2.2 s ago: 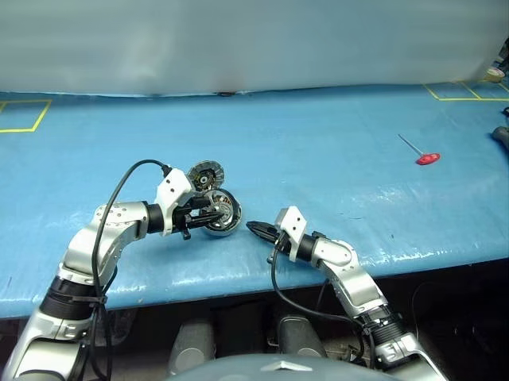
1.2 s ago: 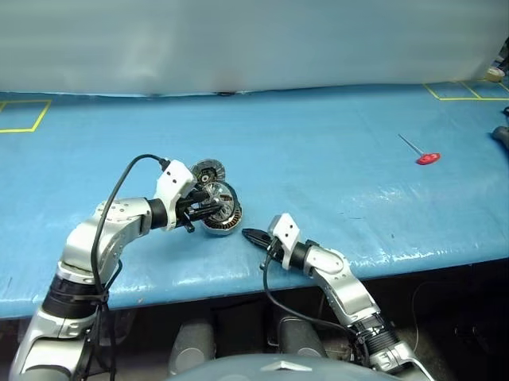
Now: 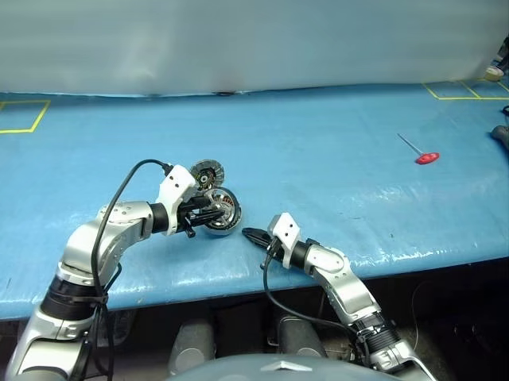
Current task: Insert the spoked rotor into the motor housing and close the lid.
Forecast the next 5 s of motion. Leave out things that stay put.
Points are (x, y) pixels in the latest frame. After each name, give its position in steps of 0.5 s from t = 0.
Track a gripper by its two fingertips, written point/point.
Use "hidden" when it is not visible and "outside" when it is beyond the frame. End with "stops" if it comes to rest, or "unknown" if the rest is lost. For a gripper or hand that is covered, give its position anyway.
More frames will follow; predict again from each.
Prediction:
left gripper: (212, 201)/(224, 213) (208, 196)/(220, 208) (207, 198)/(219, 210) (208, 202)/(220, 214) (210, 197)/(224, 211) (211, 189)/(229, 208) (212, 183)/(234, 206) (203, 203)/(221, 219) (208, 217)/(211, 219) (207, 219)/(210, 222) (207, 222)/(210, 225)
right gripper: (242, 231)/(244, 228) (242, 231)/(244, 228) (241, 232)/(243, 229) (241, 233)/(243, 229) (241, 232)/(243, 229) (241, 232)/(243, 229) (241, 232)/(243, 229) (262, 217)/(265, 214) (239, 190)/(242, 187) (229, 201)/(231, 197) (219, 211)/(221, 207)

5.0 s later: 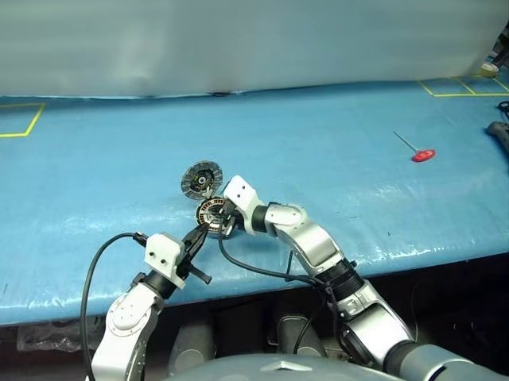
round metal motor lid: (202, 180) (204, 179) (206, 179) (206, 179) (205, 180) (206, 182) (211, 188) (217, 200) (220, 212) stops
left gripper: (207, 222)/(210, 225) (208, 221)/(212, 224) (161, 213)/(165, 214) (138, 179)/(141, 182) (169, 164)/(171, 166) (195, 165)/(197, 167) (212, 174)/(214, 177) (222, 189)/(224, 192) (226, 204)/(228, 208) (225, 211)/(227, 214) (224, 205)/(227, 209)
right gripper: (219, 211)/(221, 207) (216, 203)/(217, 200) (228, 210)/(231, 206) (244, 212)/(247, 210) (246, 212)/(249, 210) (250, 212)/(252, 210) (251, 211)/(253, 209) (251, 209)/(253, 207) stops

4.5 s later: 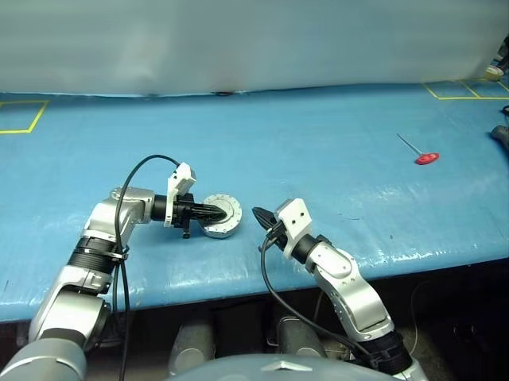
left gripper: (225, 211)/(227, 214) (224, 205)/(227, 209) (223, 200)/(226, 203) (224, 190)/(227, 192) (216, 194)/(219, 197) (208, 199)/(211, 202) (198, 205)/(200, 208) (200, 219)/(203, 221) (200, 223)/(203, 225) (185, 219)/(187, 221) (177, 214)/(180, 216)
right gripper: (252, 210)/(254, 207) (253, 206)/(255, 204) (253, 203)/(256, 201) (254, 202)/(257, 199) (245, 203)/(250, 197) (235, 205)/(243, 195) (219, 212)/(233, 191) (204, 221)/(219, 190) (203, 225)/(217, 195) (204, 220)/(216, 198) (203, 221)/(215, 199)

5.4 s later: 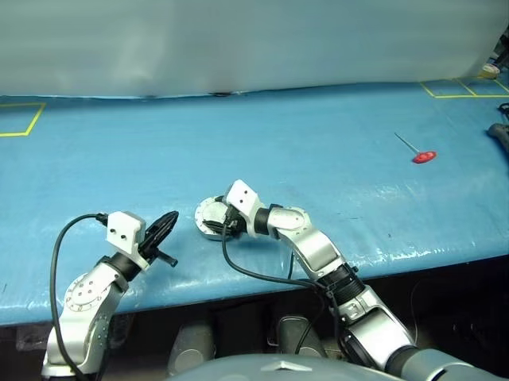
round metal motor lid: (216, 216) (215, 217) (216, 216) (218, 216) (223, 217) stops
left gripper: (177, 210)/(179, 213) (190, 196)/(192, 199) (196, 202)/(198, 205) (202, 208)/(204, 211) (208, 209)/(210, 212) stops
right gripper: (202, 221)/(215, 199) (201, 222)/(214, 199) (202, 222)/(215, 199) (203, 221)/(216, 199) (207, 228)/(221, 201) (218, 232)/(234, 203) (239, 240)/(256, 212) (236, 220)/(243, 220) (238, 213)/(242, 223) (237, 214)/(241, 225) (233, 214)/(238, 227)

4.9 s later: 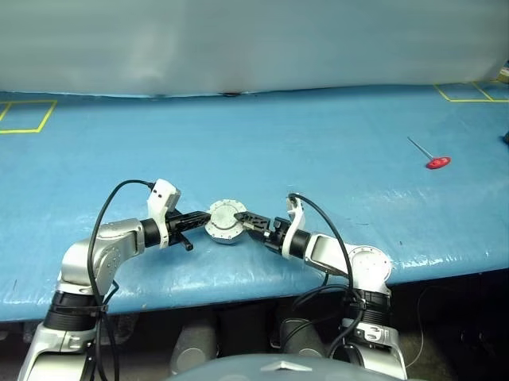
round metal motor housing: (226, 222) (226, 222) (226, 223) (225, 222) (225, 222) (226, 221) (225, 221) (226, 211) (216, 195) (203, 192) (198, 201)
round metal motor lid: (226, 218) (225, 218) (226, 219) (225, 218) (225, 218) (226, 217) (225, 216) (226, 207) (216, 191) (203, 188) (198, 197)
left gripper: (210, 213)/(212, 216) (208, 213)/(210, 216) (208, 213)/(211, 216) (208, 213)/(209, 217) (208, 214)/(210, 217) (208, 214)/(210, 217) (193, 203)/(195, 205) (185, 196)/(186, 199) (183, 197)/(189, 207) (178, 197)/(190, 215) (181, 199)/(192, 218)
right gripper: (234, 215)/(239, 227) (230, 212)/(235, 227) (227, 220)/(233, 234) (232, 225)/(237, 234) (234, 224)/(239, 233) (235, 222)/(239, 231) (235, 222)/(239, 231) (237, 212)/(240, 222) (228, 197)/(231, 207) (216, 196)/(220, 206) (209, 206)/(213, 217)

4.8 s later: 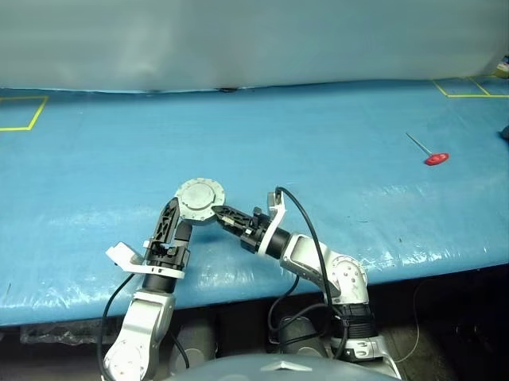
round metal motor housing: (200, 202) (196, 198) (191, 206) (190, 211) (189, 215) (184, 218) (165, 207) (145, 184) (150, 169) (154, 167) (151, 175)
round metal motor lid: (200, 198) (196, 195) (191, 202) (190, 208) (189, 213) (183, 216) (164, 206) (144, 181) (149, 166) (153, 164) (150, 171)
left gripper: (177, 197)/(188, 216) (187, 203)/(197, 221) (187, 198)/(197, 219) (186, 201)/(195, 221) (185, 206)/(193, 223) (180, 208)/(188, 224) (161, 198)/(170, 214) (141, 174)/(149, 190) (147, 157)/(153, 174) (150, 159)/(154, 177) (145, 177)/(145, 200)
right gripper: (211, 207)/(215, 217) (208, 205)/(212, 215) (203, 212)/(207, 221) (202, 216)/(207, 225) (202, 218)/(206, 228) (201, 219)/(210, 227) (206, 230)/(227, 214) (214, 234)/(238, 209) (219, 238)/(242, 213) (219, 241)/(242, 217) (218, 243)/(242, 219)

